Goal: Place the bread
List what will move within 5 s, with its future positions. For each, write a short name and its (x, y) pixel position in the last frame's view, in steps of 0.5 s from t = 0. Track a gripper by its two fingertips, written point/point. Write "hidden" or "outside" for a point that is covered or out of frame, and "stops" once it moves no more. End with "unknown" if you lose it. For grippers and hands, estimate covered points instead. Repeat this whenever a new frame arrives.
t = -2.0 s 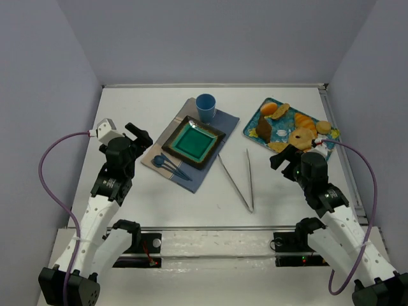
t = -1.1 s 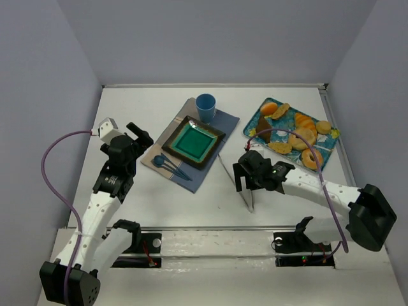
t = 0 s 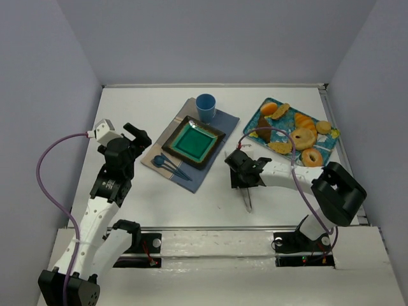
metal tongs: (242, 180) (247, 165) (266, 136) (271, 130) (270, 132) (258, 131) (208, 140) (208, 138) (224, 124) (276, 115) (285, 118)
dark brown croissant: (263, 129) (263, 129) (263, 129) (264, 129) (265, 125) (251, 120) (196, 133) (196, 138) stops
robot's right gripper: (235, 185)/(246, 184) (243, 167)/(249, 167) (264, 135)/(274, 136) (266, 135)/(280, 134) (269, 139)/(278, 139) (253, 131)/(263, 129) (207, 146)/(215, 141) (203, 148)/(215, 141) (216, 128)/(228, 123) (283, 117)/(295, 121) (281, 123)/(291, 128)

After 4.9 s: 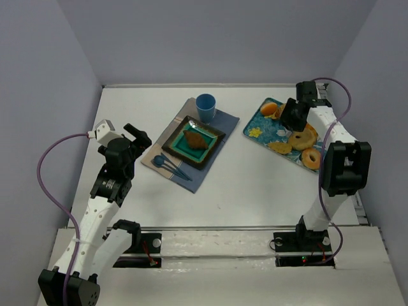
metal tongs: (285, 119) (286, 118) (280, 119) (239, 139) (227, 145) (226, 141) (231, 137) (244, 143) (249, 163) (247, 180) (246, 180)
yellow bread slice: (280, 111) (281, 110) (272, 99) (220, 126) (206, 133) stops
robot's right gripper: (281, 124)/(292, 129) (283, 123)/(287, 125) (269, 116)/(273, 117) (231, 143)/(235, 141) (223, 149)/(229, 146) (223, 147)/(233, 142) (227, 136)/(238, 132) (239, 131)/(251, 129) (247, 175)/(260, 174) (243, 172)/(263, 172) (254, 155)/(275, 159)

